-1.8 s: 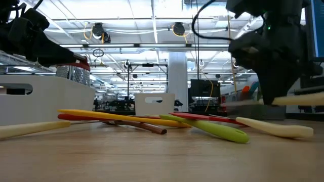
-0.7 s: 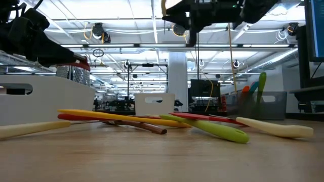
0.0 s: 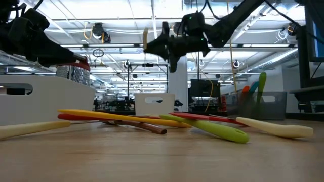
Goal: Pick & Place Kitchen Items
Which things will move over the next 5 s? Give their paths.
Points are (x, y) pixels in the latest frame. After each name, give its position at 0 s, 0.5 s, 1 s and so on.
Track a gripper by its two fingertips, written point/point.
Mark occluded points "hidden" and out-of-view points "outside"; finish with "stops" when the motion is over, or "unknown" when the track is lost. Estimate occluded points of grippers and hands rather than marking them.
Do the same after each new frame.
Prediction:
cream-handled knife: (145, 48) (150, 74) (155, 82) (151, 92) (149, 100) stops
robot's left gripper: (77, 60)/(75, 56) (77, 60)/(75, 56) (77, 60)/(75, 56) (77, 60)/(75, 56) (77, 60)/(75, 56) (77, 62)/(75, 53) (80, 42)/(78, 30) (84, 35)/(80, 22) (116, 39)/(117, 39) (147, 36)/(152, 36) (157, 57)/(167, 52)
robot's right gripper: (143, 47)/(143, 49) (148, 74)/(148, 76) (155, 82)/(155, 83) (156, 85)/(158, 88) (155, 79)/(157, 84) (150, 39)/(150, 40) (166, 15)/(166, 15) (190, 23)/(190, 23) (194, 11)/(194, 11) outside outside

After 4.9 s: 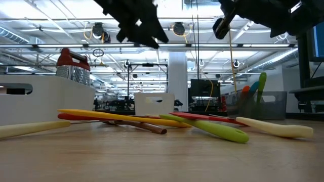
cream-handled knife: (142, 117) (142, 117) (142, 117) (142, 117) (142, 117) (142, 117) (142, 117) (141, 118) (142, 101) (144, 72) (147, 43)
robot's left gripper: (160, 49)/(169, 44) (155, 79)/(169, 74) (150, 82)/(164, 78) (150, 83)/(164, 80) (148, 106)/(163, 104) (145, 118)/(160, 117) (144, 124)/(155, 124) (147, 124)/(149, 124) (149, 119)/(151, 119) (153, 101)/(155, 100) (159, 53)/(161, 51)

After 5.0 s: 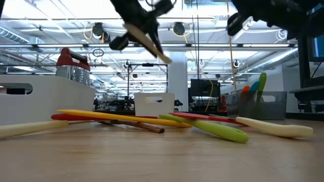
cream-handled knife: (147, 43) (152, 33) (156, 23) (159, 15) (159, 15) (161, 22) (172, 44) (180, 57) (178, 43) (163, 58) (161, 77)
robot's left gripper: (159, 53)/(161, 51) (163, 31)/(164, 29) (167, 27)/(169, 24) (168, 26)/(170, 24) (168, 27)/(170, 24) (166, 32)/(170, 27) (160, 38)/(167, 30) (138, 21)/(143, 16) (128, 29)/(132, 27) (136, 30)/(139, 28) (121, 31)/(122, 26)
robot's right gripper: outside (197, 8)/(196, 9) (185, 26)/(182, 22) (171, 34)/(169, 25) (167, 35)/(166, 29) (171, 40)/(170, 39) (183, 59)/(182, 58) (196, 70)/(195, 72) (177, 37)/(177, 39) (162, 49)/(162, 51) (157, 71)/(158, 72)

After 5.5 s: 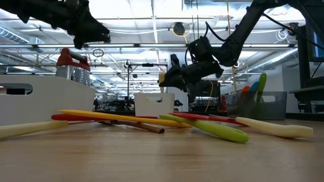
cream-handled knife: (162, 88) (160, 90) (159, 91) (157, 96) (155, 101) stops
robot's left gripper: (109, 40)/(110, 34) (109, 42)/(109, 35) (109, 41)/(108, 35) (108, 43)/(107, 36) (108, 43)/(107, 36) (110, 38)/(110, 30) (111, 24)/(109, 15) (105, 26)/(102, 17) (95, 26)/(89, 15) stops
robot's right gripper: (158, 82)/(158, 84) (158, 82)/(159, 86) (155, 76)/(157, 81) (151, 69)/(152, 75) (155, 26)/(155, 33) (161, 13)/(161, 23) (162, 7)/(160, 18) (216, 32)/(215, 44) (276, 65)/(275, 75) (268, 78)/(273, 86) (242, 81)/(252, 90)

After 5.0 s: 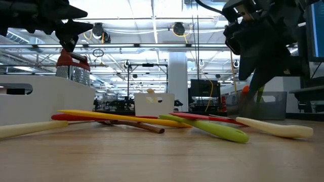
cream-handled knife: (265, 126) (265, 126) (265, 126) (265, 126) (265, 126) (265, 126) (266, 126) (268, 126) (270, 126) (272, 125) (272, 114)
robot's left gripper: (94, 26)/(89, 15) (94, 26)/(89, 16) (95, 27)/(91, 17) (95, 27)/(91, 17) (95, 28)/(91, 17) (95, 29)/(91, 19) stops
robot's right gripper: (242, 81)/(252, 90) (240, 78)/(255, 93) (240, 79)/(253, 93) (233, 72)/(246, 88) (228, 65)/(243, 83) (258, 79)/(275, 90) (241, 114)/(258, 120) (238, 128)/(254, 131) (232, 127)/(246, 129) (242, 134)/(248, 135) (247, 129)/(249, 130)

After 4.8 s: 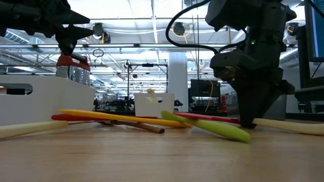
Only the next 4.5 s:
cream-handled knife: (273, 124) (266, 95) (211, 20) (178, 29) (167, 41) (161, 53) (154, 65) (156, 69) (158, 74) (159, 76)
robot's right gripper: (249, 136)/(251, 136) (244, 104)/(246, 105) (191, 33)/(193, 37) (162, 29)/(163, 32) (163, 49)/(164, 51) (152, 55)/(152, 57) (150, 67)/(151, 68) (153, 73)/(154, 75) (154, 76)/(155, 78) (155, 79)/(156, 81)

